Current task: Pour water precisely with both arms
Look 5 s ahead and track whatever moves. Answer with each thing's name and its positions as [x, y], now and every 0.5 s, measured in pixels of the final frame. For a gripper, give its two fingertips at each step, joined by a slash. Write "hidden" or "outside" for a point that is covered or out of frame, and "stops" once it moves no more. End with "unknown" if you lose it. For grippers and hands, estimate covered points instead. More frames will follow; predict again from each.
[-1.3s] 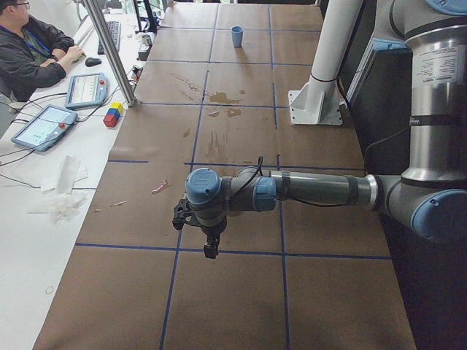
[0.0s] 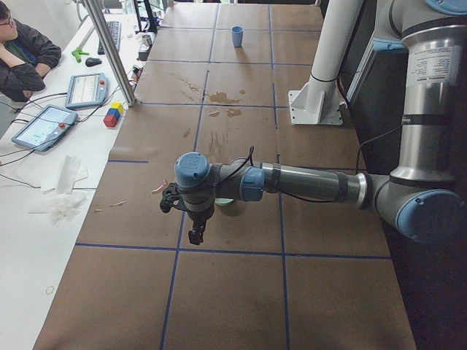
light green bowl: [223, 195] [223, 195] [223, 195] [223, 195] [222, 195] [219, 181] [214, 159] [213, 130] [228, 101] stops
robot's left gripper: [201, 240]/[210, 216] [199, 227]/[209, 204] [213, 214]/[218, 192] [221, 211]/[222, 192] [225, 212]/[226, 197] [225, 205]/[225, 202] [217, 180]/[217, 180] [216, 136]/[216, 136] [231, 110]/[230, 110] [233, 109]/[233, 108] [233, 111]/[232, 102]

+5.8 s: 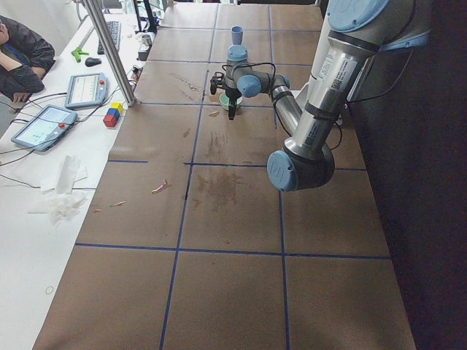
robot's right gripper: [240, 6]/[238, 1] [240, 12]/[239, 7] [245, 26]/[245, 21] [247, 37]/[246, 31] [246, 42]/[245, 35] [240, 39]/[241, 32] [238, 41]/[239, 34] [237, 42]/[237, 35] stops

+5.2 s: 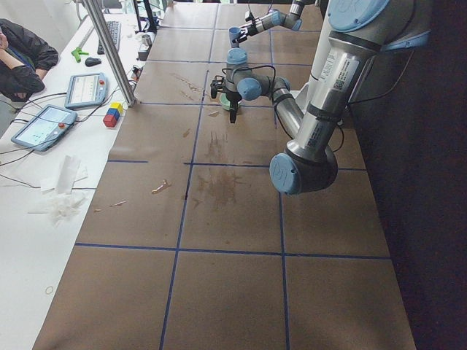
blue cup: [234, 37] [233, 37] [231, 40] [229, 43] [227, 48] [227, 56] [226, 64] [226, 68] [226, 71] stops
robot's right gripper: [233, 42]/[234, 35] [232, 43]/[233, 37] [231, 42]/[231, 36] [229, 48]/[227, 40] [225, 55]/[224, 45] [226, 65]/[224, 53] [227, 75]/[225, 62] [227, 77]/[225, 63] stops

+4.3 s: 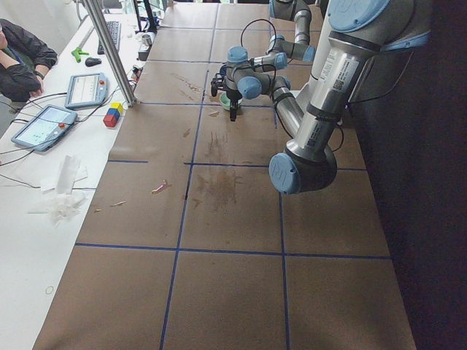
blue cup: [225, 72] [225, 72] [225, 72] [225, 72] [225, 72] [225, 71] [225, 68] [225, 65] [224, 58] [221, 49] [219, 42]
robot's right gripper: [226, 80]/[224, 65] [226, 79]/[224, 65] [226, 79]/[224, 65] [226, 79]/[224, 65] [226, 79]/[224, 65] [226, 79]/[224, 65] [226, 79]/[224, 65] [226, 76]/[223, 61] [225, 68]/[223, 54] [219, 60]/[218, 48] [217, 50]/[217, 40]

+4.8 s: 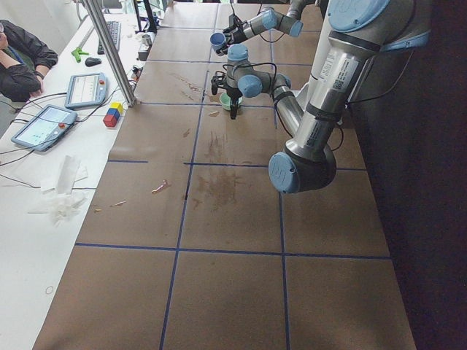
robot's right gripper: [218, 53]/[217, 42] [218, 46]/[219, 36] [220, 41]/[221, 33] [218, 40]/[219, 33] [218, 40]/[219, 34] [218, 42]/[219, 36] [218, 42]/[220, 36] [218, 42]/[220, 36] [219, 42]/[220, 35] [219, 40]/[221, 33] [223, 41]/[224, 35]

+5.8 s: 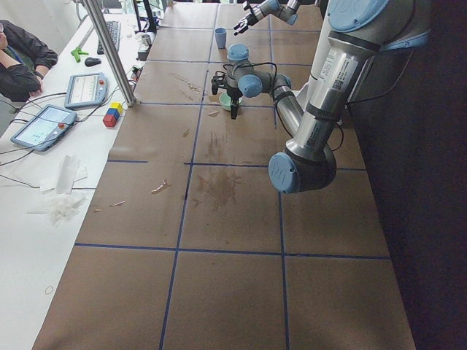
robot's left gripper: [234, 119]/[235, 105] [234, 118]/[235, 104] [235, 118]/[235, 104] [236, 119]/[236, 105] [237, 118]/[237, 104] [236, 116]/[236, 102] [232, 112]/[230, 99] [232, 111]/[228, 98] [233, 113]/[231, 102] [232, 109]/[232, 108] [230, 106]/[230, 106]
robot's right gripper: [235, 35]/[235, 30] [237, 32]/[236, 26] [237, 20]/[235, 14] [237, 9]/[235, 4] [238, 6]/[236, 2] [242, 1]/outside outside stops

